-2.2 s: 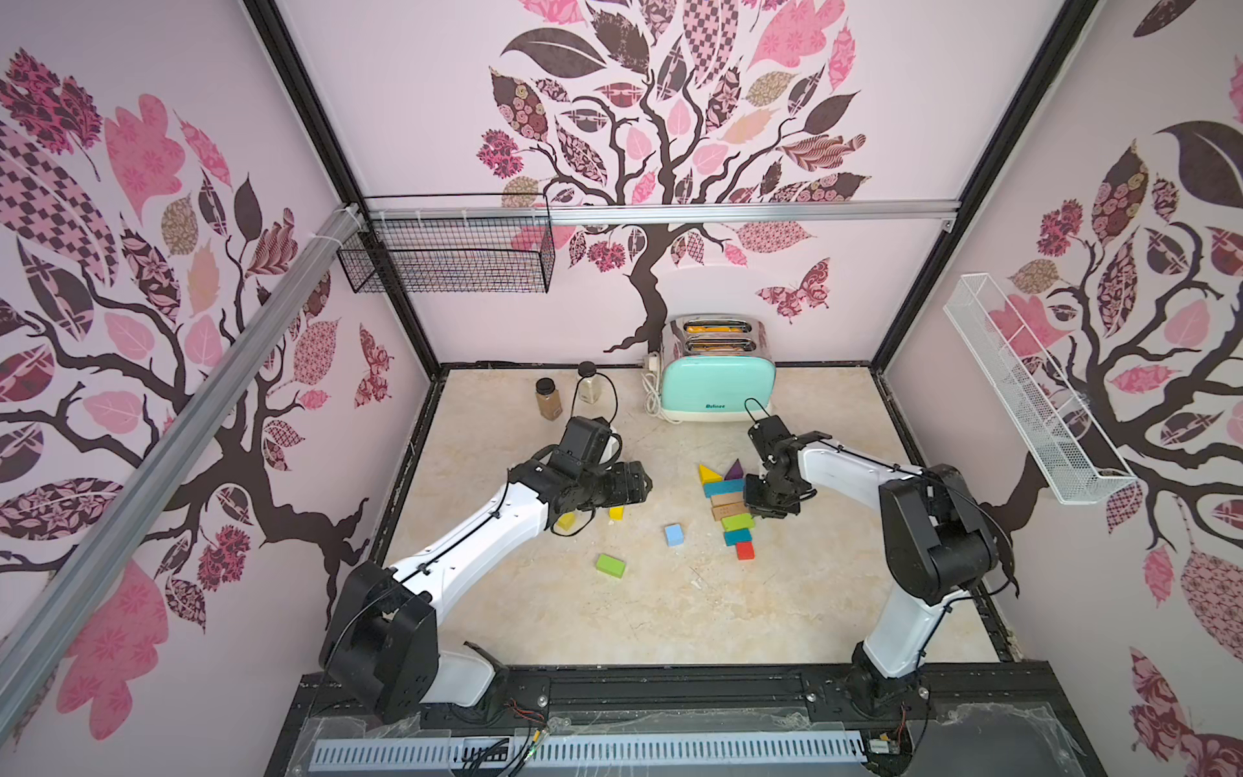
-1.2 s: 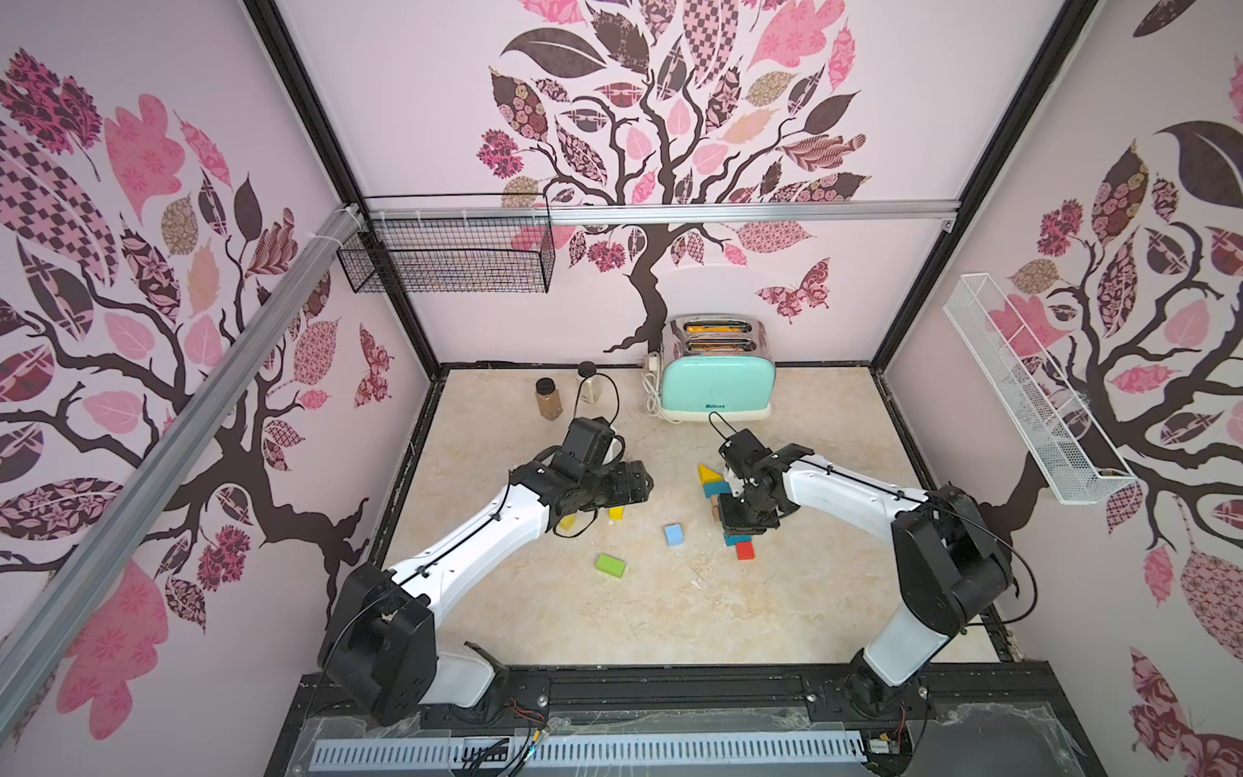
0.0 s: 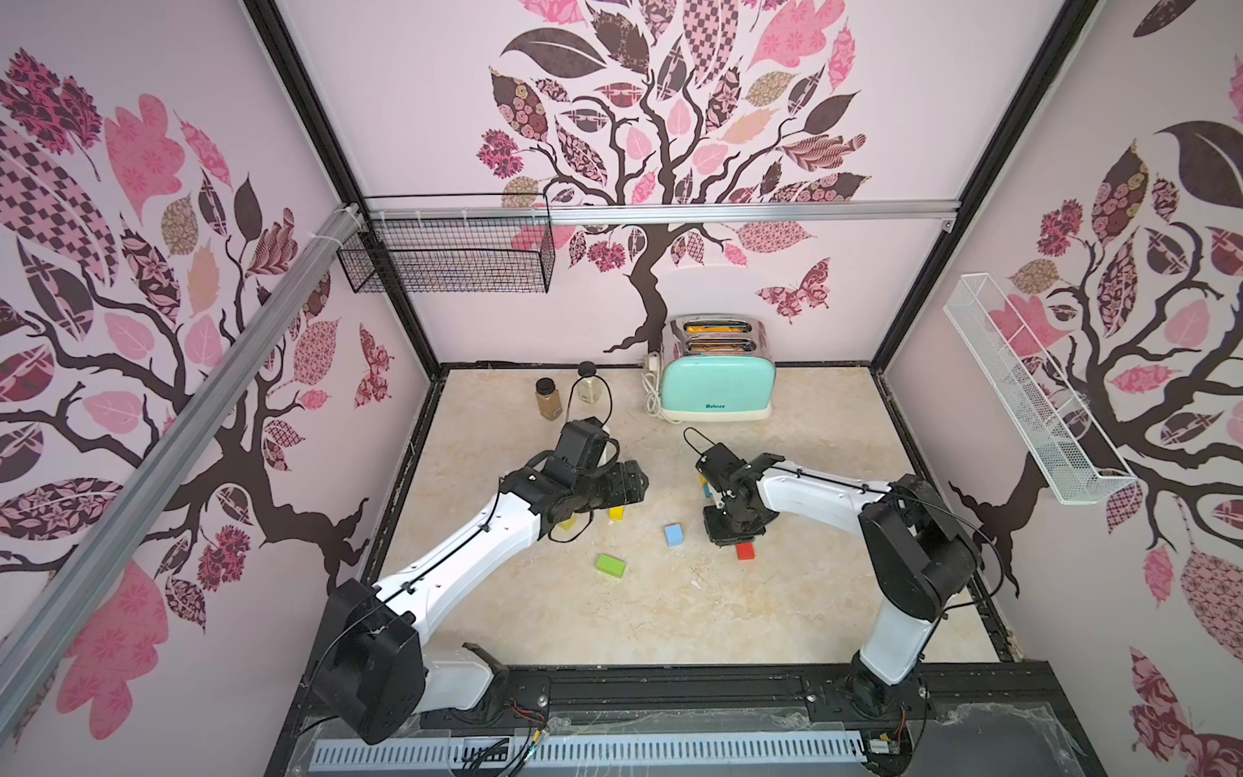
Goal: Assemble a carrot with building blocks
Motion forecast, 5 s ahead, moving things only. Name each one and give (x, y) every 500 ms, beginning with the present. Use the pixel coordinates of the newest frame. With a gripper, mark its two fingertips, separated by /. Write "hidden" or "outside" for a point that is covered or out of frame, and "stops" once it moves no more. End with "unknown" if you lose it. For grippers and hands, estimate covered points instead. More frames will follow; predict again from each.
robot's right gripper: (718, 541)/(727, 540) (725, 554)/(736, 553) (749, 576)/(750, 576) (750, 565)/(751, 565) (749, 563)/(750, 563) (745, 557)/(746, 557) (745, 558)/(746, 558) (744, 496)/(753, 497) (745, 484)/(749, 485) (705, 500)/(708, 500) (704, 506)/(707, 506)

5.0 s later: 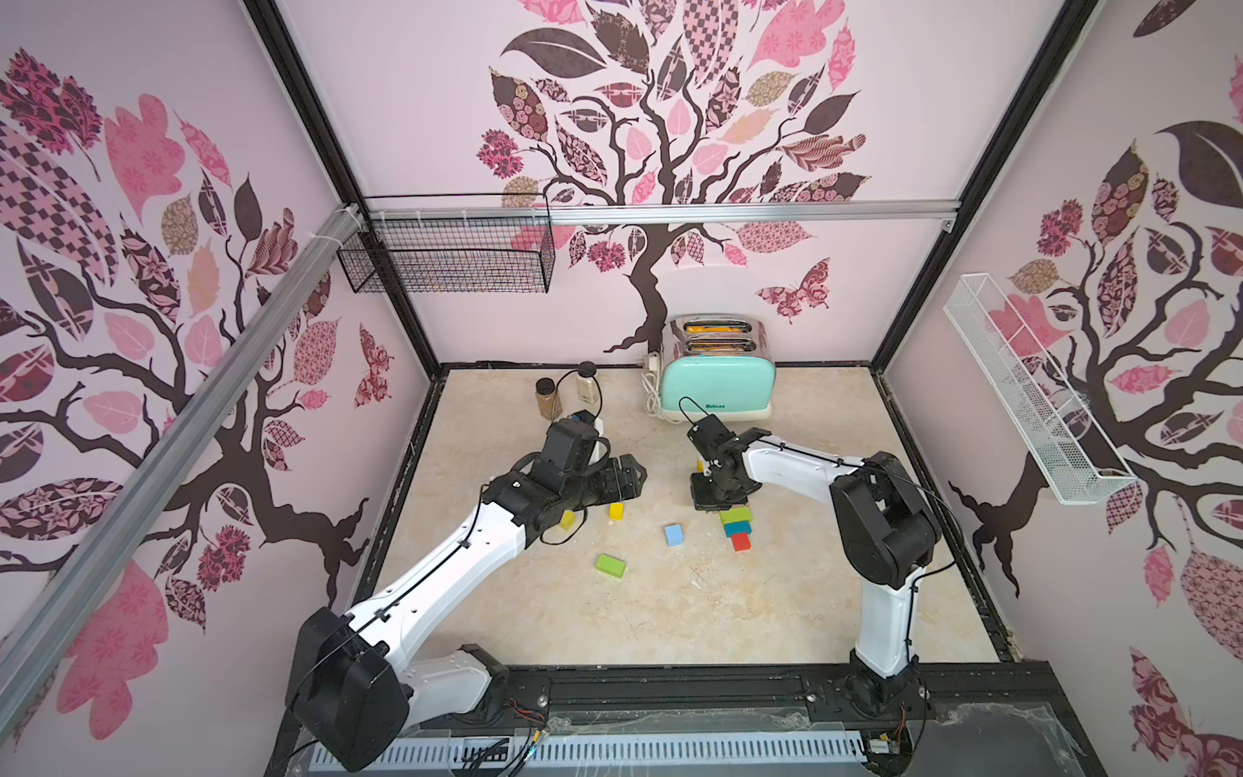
robot's left gripper: (606, 482)/(646, 474) (606, 482)/(646, 474) (607, 482)/(646, 474) (585, 466)/(629, 452) (574, 469)/(617, 452) (582, 469)/(622, 460) (589, 480)/(631, 473) (587, 490)/(629, 483) (588, 488)/(626, 483) (596, 489)/(623, 486) (606, 496)/(634, 493)
robot's right gripper: (704, 506)/(707, 506) (708, 508)/(710, 508) (704, 508)/(708, 508) (703, 454)/(736, 453) (722, 463)/(768, 467) (713, 458)/(759, 462) (712, 469)/(758, 473) (709, 459)/(755, 463) (706, 461)/(751, 466) stops

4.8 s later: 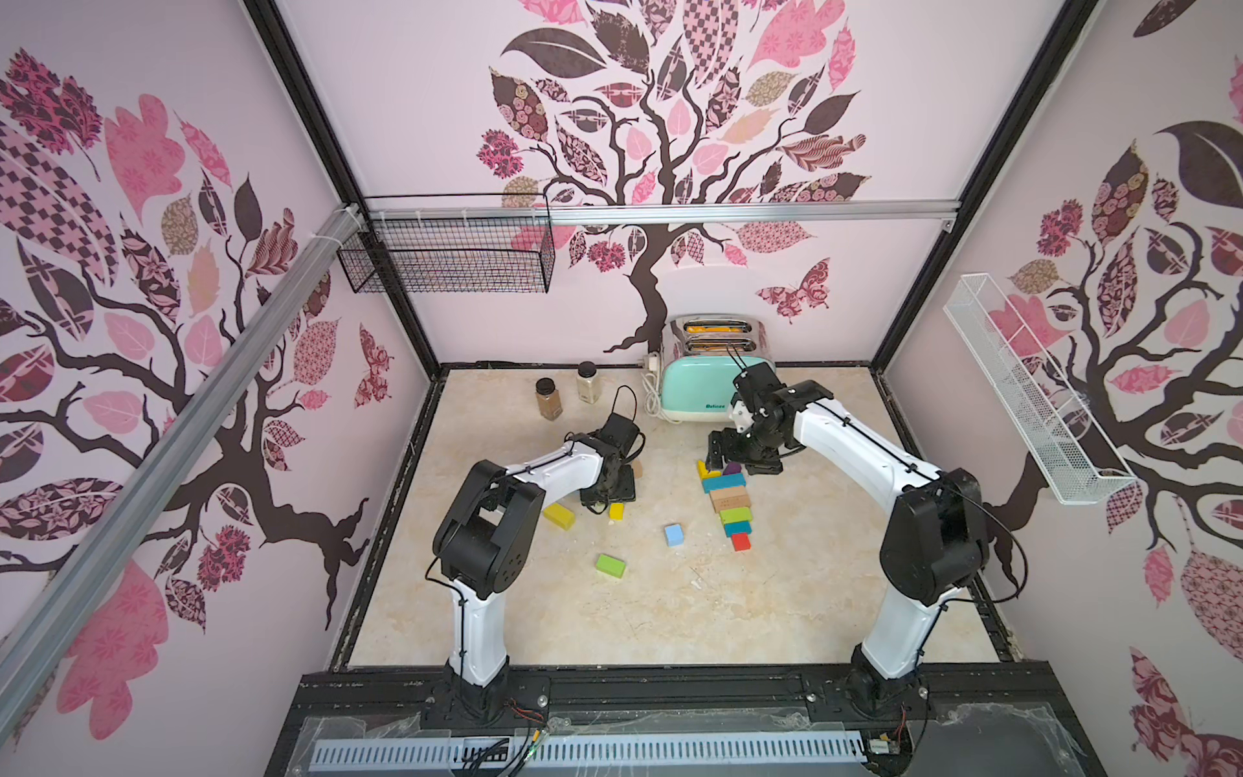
teal triangular block: hidden hidden hidden hidden (575, 480) (577, 480) (580, 480) (592, 481) (607, 482) (616, 483) (618, 483)
robot's left gripper: (598, 497)/(626, 494) (618, 495)/(645, 491) (613, 496)/(651, 492) (556, 461)/(591, 436) (560, 484)/(587, 458) (558, 486)/(582, 463) (559, 485)/(575, 470) (581, 483)/(594, 471) (597, 481)/(610, 470) (606, 483)/(619, 474) (608, 485)/(622, 475)
robot's right gripper: (707, 466)/(747, 470) (707, 467)/(747, 471) (707, 468)/(748, 472) (693, 445)/(733, 449) (674, 438)/(713, 439) (656, 441)/(694, 439) (651, 443)/(688, 441) stops

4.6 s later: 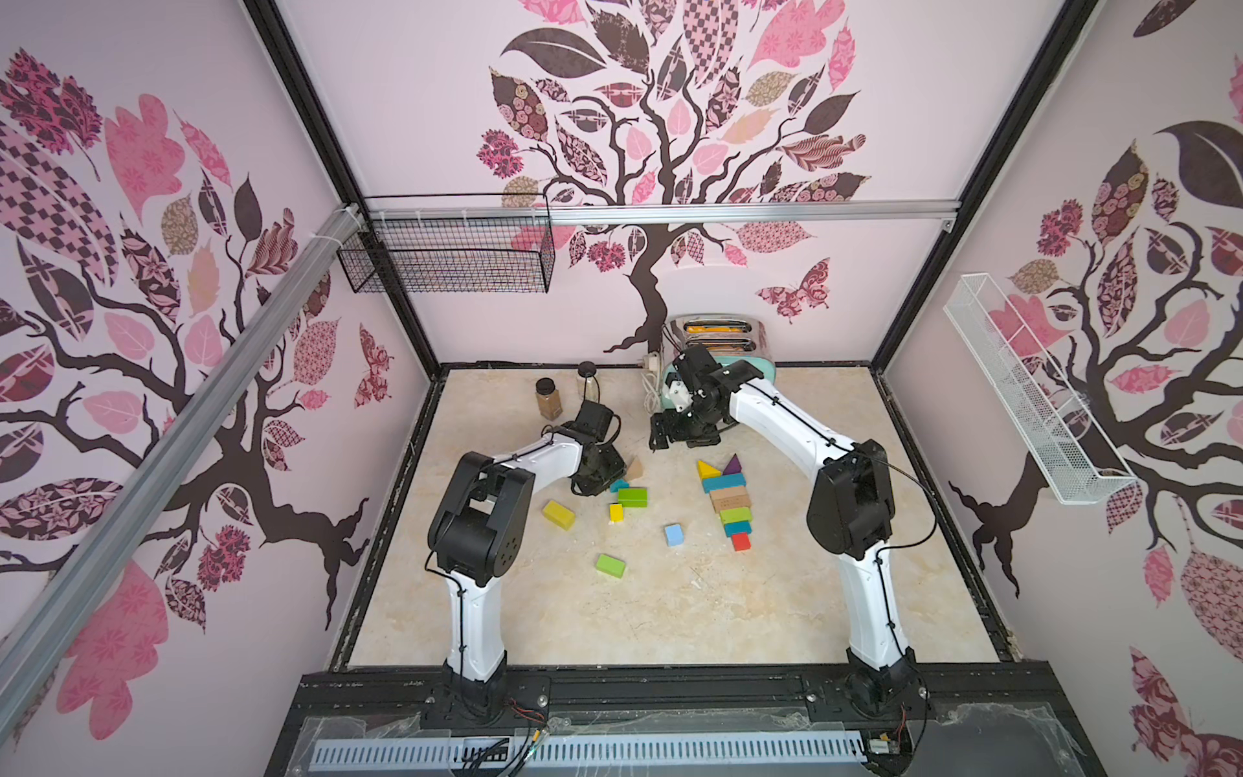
robot's left gripper: (608, 484)/(620, 474) (607, 485)/(623, 474) (583, 463)/(610, 444) (567, 479)/(598, 461) (566, 482)/(599, 465) (567, 483)/(599, 467) (567, 483)/(600, 467) (568, 486)/(600, 471) (574, 488)/(604, 475) (594, 508)/(625, 505) (595, 522)/(627, 525)
robot's right gripper: (650, 446)/(686, 444) (649, 451)/(684, 449) (641, 447)/(672, 446) (626, 458)/(654, 456) (626, 461)/(646, 460) (631, 465)/(647, 465) (633, 467)/(642, 470) (639, 475)/(645, 477) (640, 460)/(655, 463) (659, 450)/(694, 450) (673, 471)/(715, 470)

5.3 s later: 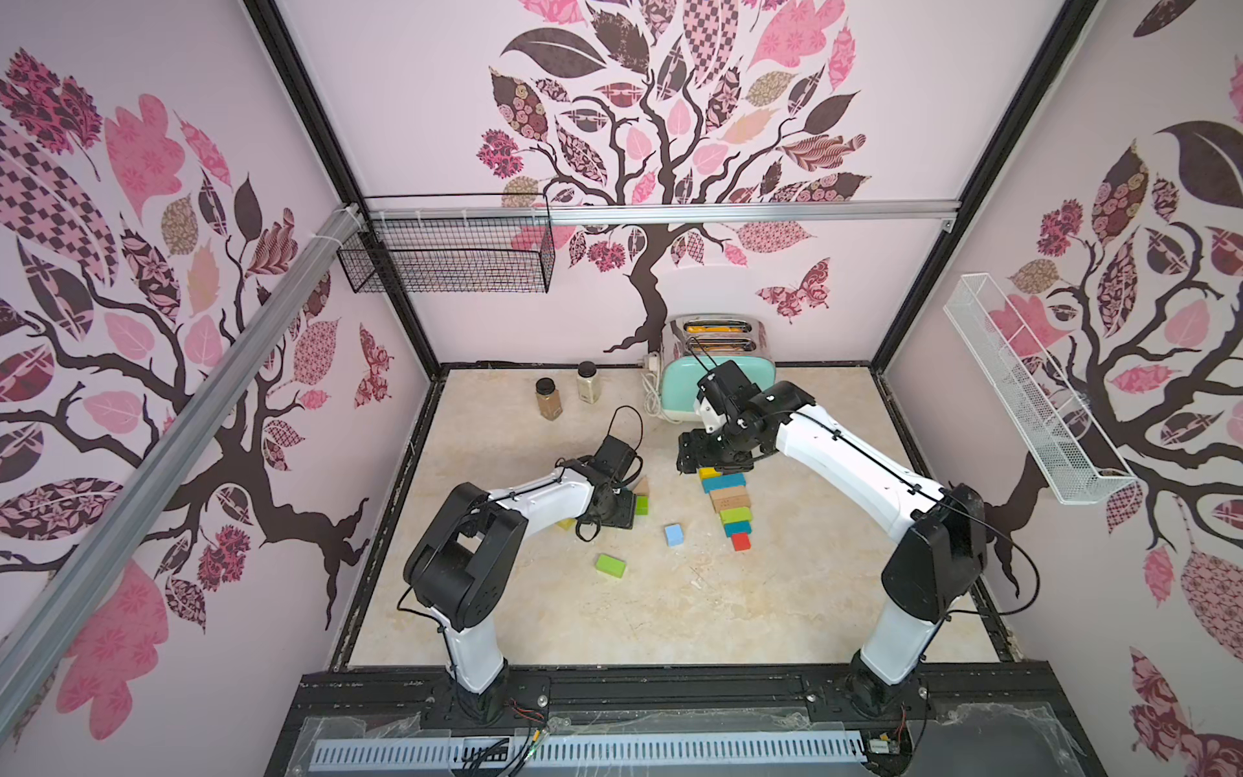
robot's left gripper: (600, 514)/(628, 517) (611, 519)/(625, 521) (626, 547)/(641, 550) (609, 549)/(645, 555) (539, 501)/(581, 500) (529, 504)/(569, 509) (539, 500)/(576, 514) (541, 507)/(574, 520) (556, 512)/(581, 522) (587, 514)/(617, 515) (608, 529)/(637, 525)
robot's right gripper: (677, 467)/(715, 466) (681, 473)/(713, 472) (686, 476)/(718, 476) (687, 480)/(721, 480) (685, 481)/(725, 479) (690, 487)/(731, 486) stops

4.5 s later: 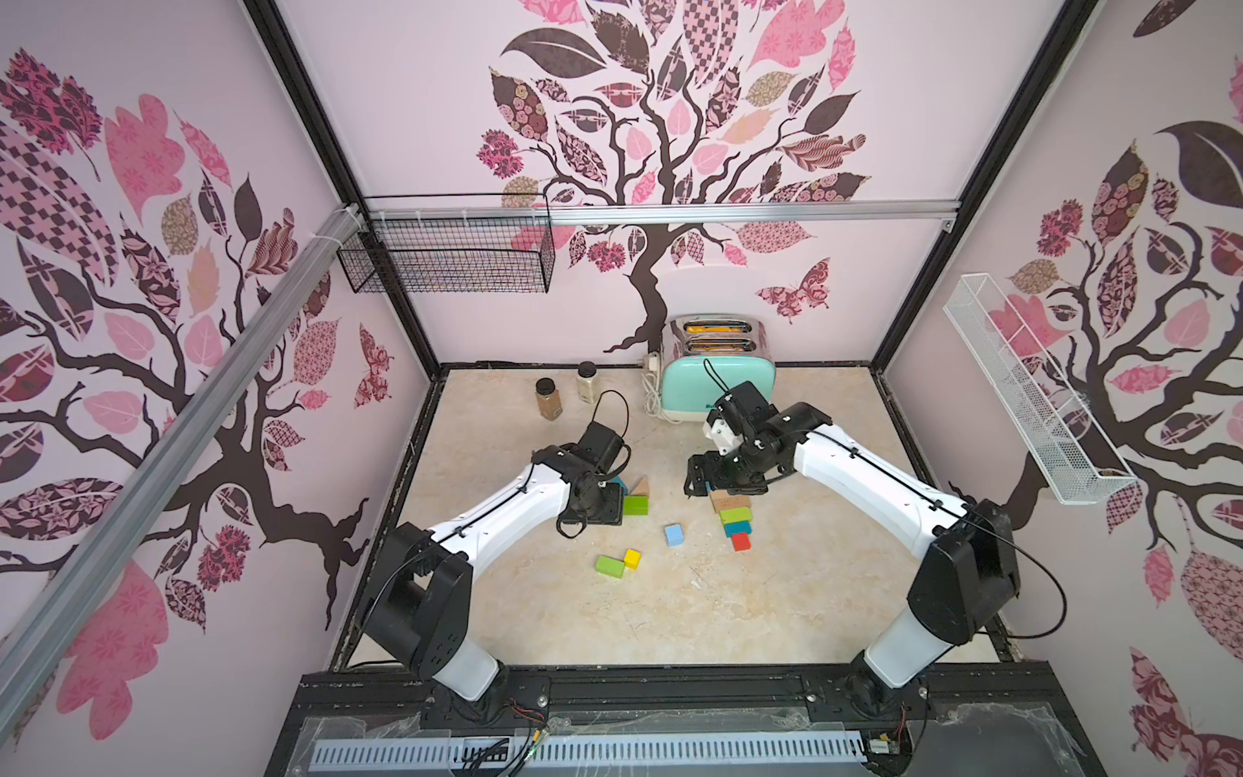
robot's left gripper: (587, 514)/(617, 515) (608, 529)/(637, 525) (617, 516)/(645, 513) (618, 510)/(646, 507) (610, 514)/(645, 512) (584, 529)/(626, 523) (585, 565)/(628, 564) (587, 568)/(626, 568) (589, 570)/(616, 571) (610, 535)/(637, 535) (614, 530)/(640, 529)

